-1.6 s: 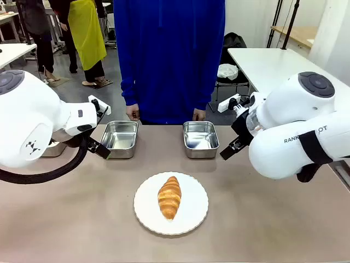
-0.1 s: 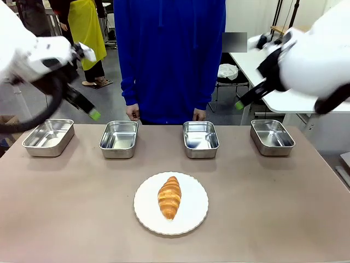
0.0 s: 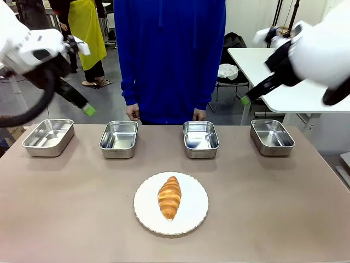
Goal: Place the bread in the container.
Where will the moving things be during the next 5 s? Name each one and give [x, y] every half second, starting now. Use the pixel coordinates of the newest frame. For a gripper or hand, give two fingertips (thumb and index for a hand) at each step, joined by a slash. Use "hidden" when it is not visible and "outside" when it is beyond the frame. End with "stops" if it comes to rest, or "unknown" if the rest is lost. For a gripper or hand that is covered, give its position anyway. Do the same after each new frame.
hand on the right: [194, 120]/[197, 121] [194, 120]/[197, 121] [194, 120]/[197, 121] [193, 120]/[197, 121] [193, 120]/[197, 121] [193, 120]/[197, 121] [193, 120]/[197, 121] [193, 120]/[197, 121] [198, 121]/[202, 121] [224, 123]/[229, 123] [241, 116]/[256, 119]
robot's left gripper: [97, 115]/[83, 105] [56, 110]/[56, 100] [58, 110]/[58, 101] [31, 109]/[34, 100] [3, 105]/[9, 94] [0, 107]/[7, 95] stops
robot's right gripper: [262, 93]/[244, 102] [299, 88]/[290, 96] [298, 89]/[289, 98] [321, 85]/[315, 92] [340, 87]/[337, 93] [345, 85]/[342, 90] stops

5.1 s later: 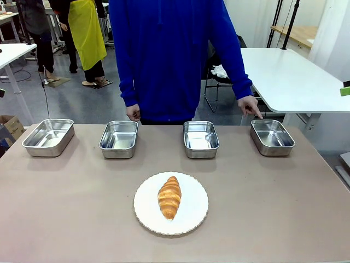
robot's right gripper: [345, 85]/[342, 91] [345, 85]/[342, 91] [345, 85]/[342, 91] [345, 85]/[341, 90] [301, 71]/[287, 73] [249, 96]/[226, 95] [240, 114]/[215, 114] [226, 115]/[200, 113] [188, 148]/[159, 141] [189, 173]/[159, 167] [192, 186]/[164, 181]

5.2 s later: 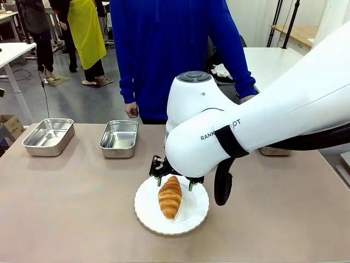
golden croissant: [170, 197] [170, 197] [170, 197] [170, 198] [170, 193] [180, 154] [221, 115] [257, 95] [274, 98] [280, 106] [277, 124]
robot's right gripper: [189, 190]/[161, 184] [185, 198]/[158, 194] [182, 201]/[158, 199] [179, 202]/[161, 200] [175, 201]/[162, 200] [182, 161]/[168, 161] [216, 106]/[203, 108] [267, 97]/[256, 99] [271, 99]/[260, 100] [285, 106]/[275, 106] [277, 125]/[268, 125]

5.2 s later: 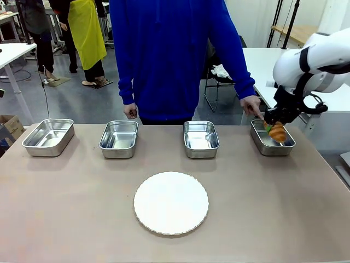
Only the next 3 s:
golden croissant: [275, 131] [271, 135] [269, 138] stops
hand on the right: [247, 115]/[264, 119] [247, 115]/[263, 119] [247, 115]/[263, 119] [247, 115]/[263, 119] [242, 97]/[252, 100] [218, 95]/[223, 95] [200, 110]/[204, 110]
robot's right gripper: [277, 130]/[268, 130] [278, 130]/[265, 130] [282, 127]/[263, 128] [282, 127]/[263, 128] [282, 127]/[263, 128] [285, 116]/[263, 119] [291, 134]/[267, 140]

